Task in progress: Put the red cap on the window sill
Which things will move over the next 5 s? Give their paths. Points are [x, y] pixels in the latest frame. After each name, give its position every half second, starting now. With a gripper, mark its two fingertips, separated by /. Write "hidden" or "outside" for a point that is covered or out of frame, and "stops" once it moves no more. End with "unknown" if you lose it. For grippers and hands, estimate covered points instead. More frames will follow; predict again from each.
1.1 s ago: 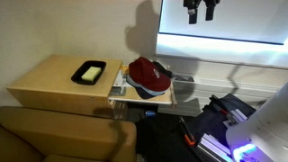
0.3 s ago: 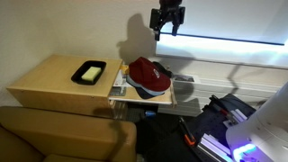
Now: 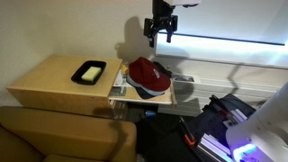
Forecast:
red cap: [149, 75] [149, 75] [149, 75] [149, 75] [154, 70] [160, 62] [167, 55] [188, 37] [195, 32] [193, 35] [190, 38]
gripper: [167, 42]/[152, 46] [158, 50]/[143, 54] [152, 60]/[138, 64] [151, 62]/[140, 65] [147, 65]/[143, 67] [145, 65]/[144, 65] [162, 48]/[161, 48] [196, 17]/[195, 18] [196, 18]/[194, 18] [196, 23]/[195, 24] [195, 27]/[194, 27]

